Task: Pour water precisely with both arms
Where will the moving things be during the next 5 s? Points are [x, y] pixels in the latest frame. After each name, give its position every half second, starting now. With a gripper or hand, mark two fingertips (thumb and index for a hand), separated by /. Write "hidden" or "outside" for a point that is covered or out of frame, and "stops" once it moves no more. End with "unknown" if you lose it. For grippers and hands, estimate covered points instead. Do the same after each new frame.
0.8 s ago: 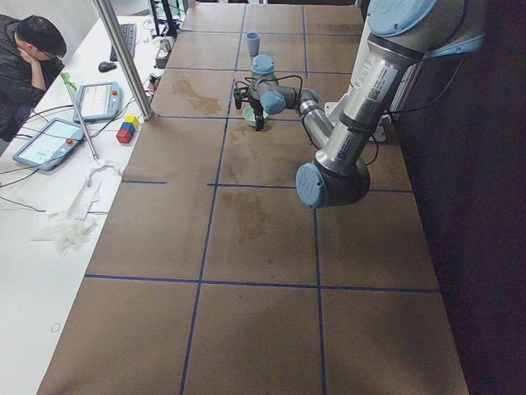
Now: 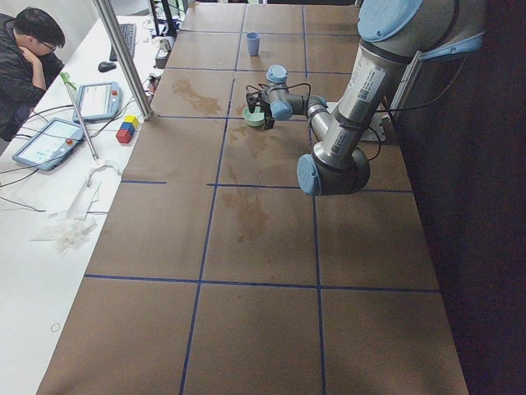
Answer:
light green bowl: [254, 116] [255, 116] [256, 116] [249, 122] [242, 128] [240, 155] [241, 194] hidden hidden hidden [243, 229]
person's hand: [27, 50]/[19, 47] [41, 52]/[39, 48] [55, 54]/[59, 49] outside outside outside outside outside outside outside outside
robot's left gripper: [267, 130]/[262, 115] [265, 129]/[262, 120] [261, 125]/[261, 124] [253, 123]/[252, 123] [247, 137]/[247, 136] [242, 166]/[242, 165] [242, 204]/[242, 204] [243, 235]/[243, 235] [243, 240]/[243, 240] [241, 240]/[241, 238] [236, 241]/[239, 222]

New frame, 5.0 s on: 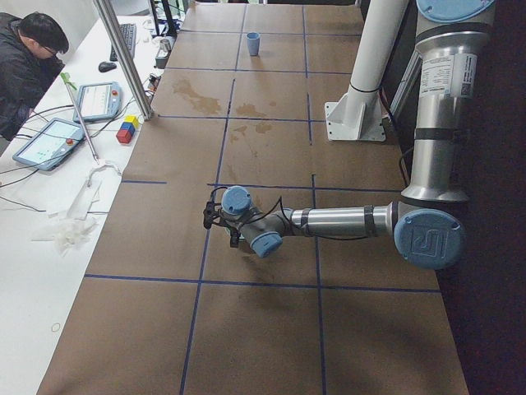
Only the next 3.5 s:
robot's left gripper: [236, 241]/[239, 222] [231, 244]/[236, 220] [219, 252]/[227, 227] [225, 279]/[234, 250] [236, 294]/[243, 263] [239, 299]/[246, 268] stops

